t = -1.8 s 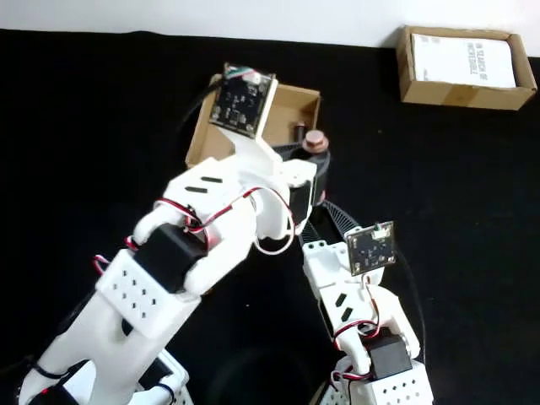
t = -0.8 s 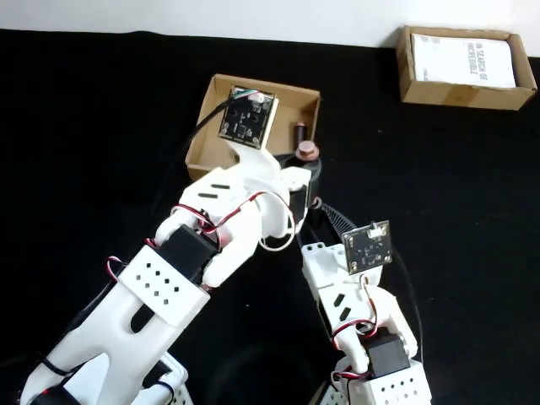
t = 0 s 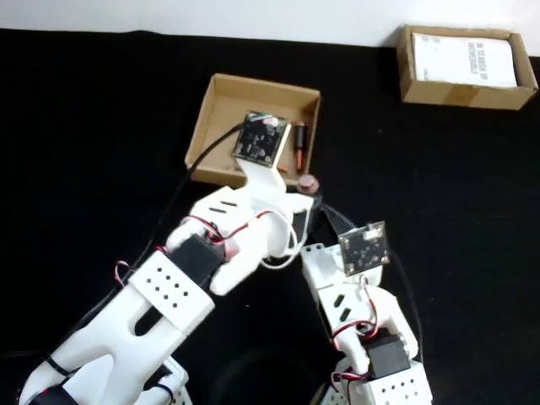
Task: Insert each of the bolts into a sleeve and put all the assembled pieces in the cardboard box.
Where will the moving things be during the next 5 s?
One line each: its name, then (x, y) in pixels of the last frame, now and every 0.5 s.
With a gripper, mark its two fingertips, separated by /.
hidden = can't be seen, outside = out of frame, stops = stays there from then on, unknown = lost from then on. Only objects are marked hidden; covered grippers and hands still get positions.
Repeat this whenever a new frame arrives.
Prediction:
copper bolt: (308, 197) (313, 214) (315, 175) (289, 107) hidden hidden hidden (283, 145) (283, 145) (283, 145) hidden
black sleeve: (313, 212) (313, 213) (315, 176) (289, 107) hidden hidden hidden (279, 138) (279, 138) (279, 138) hidden
left gripper: (299, 187)/(320, 196) (274, 191)/(340, 208) (154, 148)/(160, 149) (109, 199)/(116, 201) (120, 224)/(128, 226) (119, 246)/(127, 248) (90, 272)/(98, 275) (61, 298)/(68, 302) (56, 304)/(62, 308) (56, 304)/(62, 308) (84, 283)/(92, 287)
right gripper: (301, 208)/(321, 205) (302, 210)/(321, 207) (303, 175)/(325, 170) (276, 117)/(294, 111) (264, 137)/(283, 129) (260, 156)/(284, 146) (220, 216)/(242, 202) (179, 276)/(199, 258) (175, 287)/(189, 274) (172, 273)/(185, 262) (190, 173)/(206, 163)

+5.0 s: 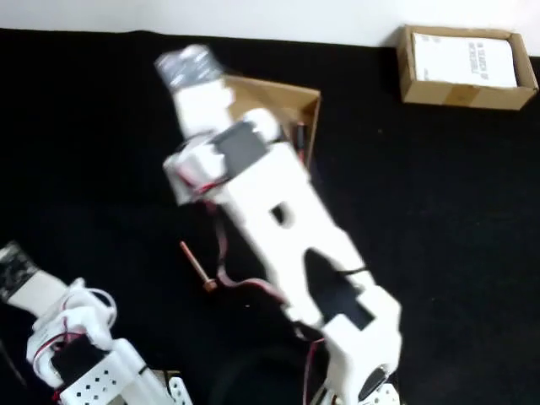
copper bolt: (199, 267) (199, 267) (199, 267) (199, 267) (199, 267) (199, 267) (199, 267) (199, 267) (199, 266) hidden (208, 128)
black sleeve: hidden (321, 162) (404, 254) (414, 265) (416, 267) (416, 267) (414, 267) (416, 264) (417, 261) (434, 223) (346, 218)
left gripper: (84, 283)/(92, 287) (132, 258)/(146, 260) (179, 242)/(199, 251) (194, 246)/(197, 269) (204, 252)/(198, 285) (198, 251)/(191, 283) (197, 255)/(191, 282) (195, 257)/(192, 277) (194, 260)/(192, 273) (219, 198)/(221, 209) (202, 136)/(219, 145)
right gripper: (190, 173)/(206, 163) (310, 167)/(331, 164) (386, 257)/(414, 267) (395, 267)/(425, 278) (397, 269)/(427, 280) (397, 269)/(427, 280) (397, 269)/(425, 279) (398, 266)/(427, 275) (399, 263)/(428, 272) (415, 220)/(439, 234) (331, 220)/(356, 221)

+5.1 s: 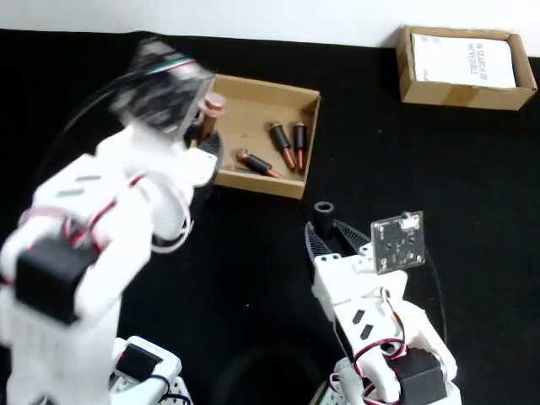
copper bolt: (208, 128) (265, 131) (306, 140) (317, 158) (315, 181) (325, 186) (321, 129) (281, 123) hidden (278, 163) (278, 163)
black sleeve: (323, 219) (318, 203) (316, 197) (316, 198) (316, 200) (326, 192) (321, 132) (280, 121) hidden (273, 159) (273, 159)
left gripper: (197, 125)/(217, 133) (258, 127)/(278, 130) (299, 136)/(318, 140) (310, 155)/(327, 162) (302, 172)/(324, 183) (213, 169)/(233, 177) (117, 199)/(126, 201) (91, 246)/(100, 248) (100, 264)/(108, 266) (107, 261)/(116, 263) (116, 249)/(125, 251)
right gripper: (309, 223)/(334, 220) (304, 208)/(329, 206) (303, 202)/(326, 199) (304, 202)/(326, 199) (304, 202)/(325, 200) (312, 192)/(336, 188) (307, 138)/(332, 133) (270, 128)/(290, 121) (273, 159)/(293, 152) (313, 172)/(333, 168) (343, 243)/(359, 242)

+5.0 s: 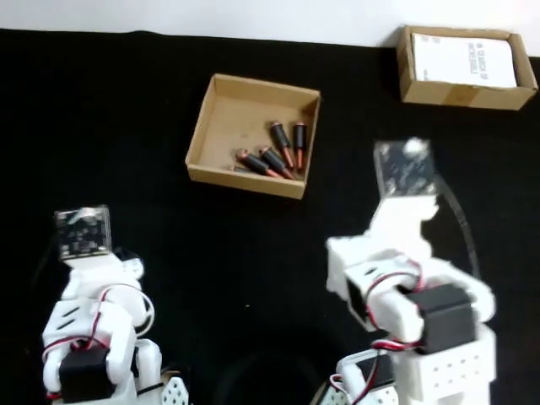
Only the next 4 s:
left gripper: (116, 249)/(125, 251) (133, 282)/(142, 282) (134, 286)/(143, 286) stops
right gripper: (343, 243)/(359, 242) (348, 278)/(357, 277) (352, 288)/(361, 288) stops

